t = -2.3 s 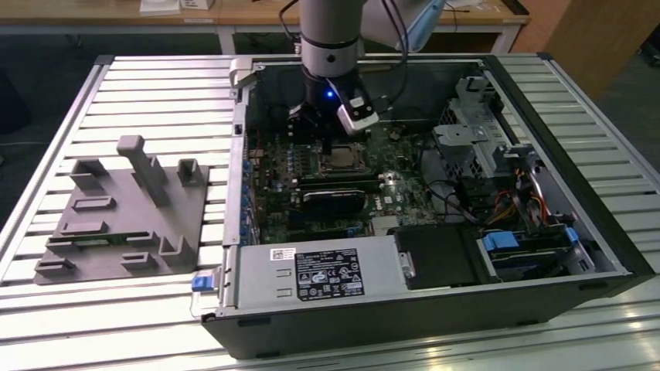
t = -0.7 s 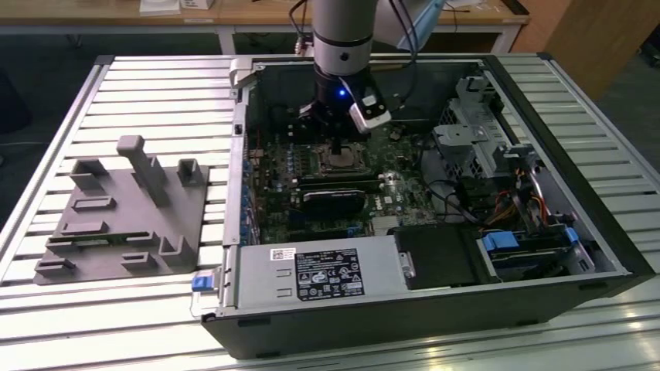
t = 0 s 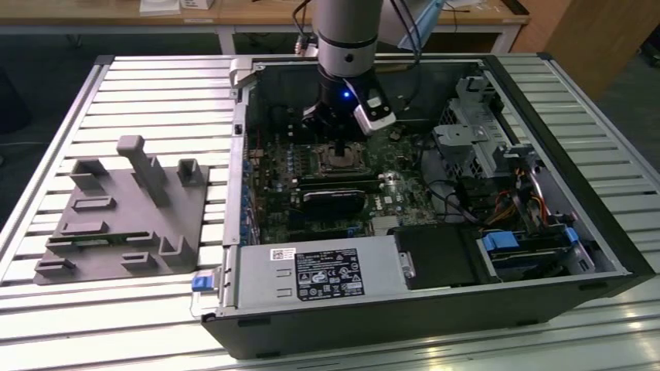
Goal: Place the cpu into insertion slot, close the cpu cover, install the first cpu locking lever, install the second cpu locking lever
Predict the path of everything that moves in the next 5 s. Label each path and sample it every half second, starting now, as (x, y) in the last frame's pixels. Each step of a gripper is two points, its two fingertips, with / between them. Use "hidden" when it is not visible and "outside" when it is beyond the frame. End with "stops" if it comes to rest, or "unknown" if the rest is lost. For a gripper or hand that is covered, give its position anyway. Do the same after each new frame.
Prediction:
gripper: (341, 158)/(340, 158) (342, 158)/(342, 158) (344, 158)/(343, 158) (344, 155)/(344, 155) (345, 151)/(344, 151) (345, 149)/(345, 149) (345, 148)/(345, 148) (345, 148)/(345, 148) (344, 148)/(344, 148) (335, 149)/(335, 149) (326, 150)/(325, 150)

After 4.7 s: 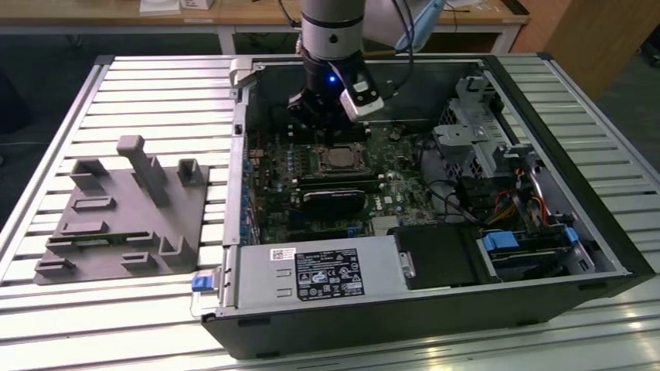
second cpu locking lever: (315, 132) (315, 132) (315, 132) (315, 132) (315, 132) (315, 132) (315, 132) (317, 131) (324, 132) (333, 136) (335, 137)
gripper: (331, 149)/(331, 149) (323, 150)/(323, 150) (317, 150)/(316, 150) (313, 146)/(313, 146) (310, 140)/(310, 140) (308, 135)/(308, 135) (308, 132)/(307, 132) (312, 132)/(312, 132) (322, 131)/(322, 131) (333, 131)/(332, 131) (333, 131)/(333, 131)

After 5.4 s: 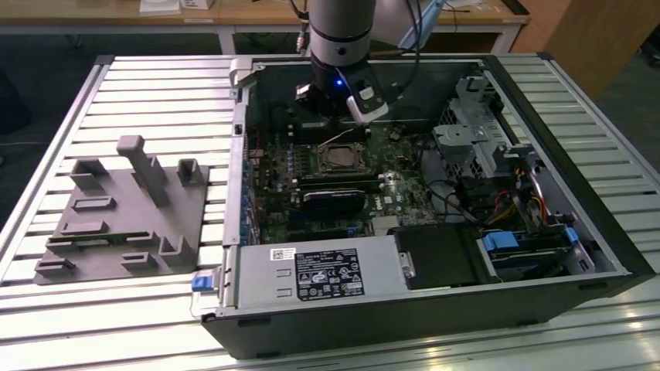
gripper: (335, 131)/(334, 131) (339, 132)/(339, 132) (341, 133)/(341, 133) (342, 135)/(342, 135) (342, 137)/(342, 137) stops

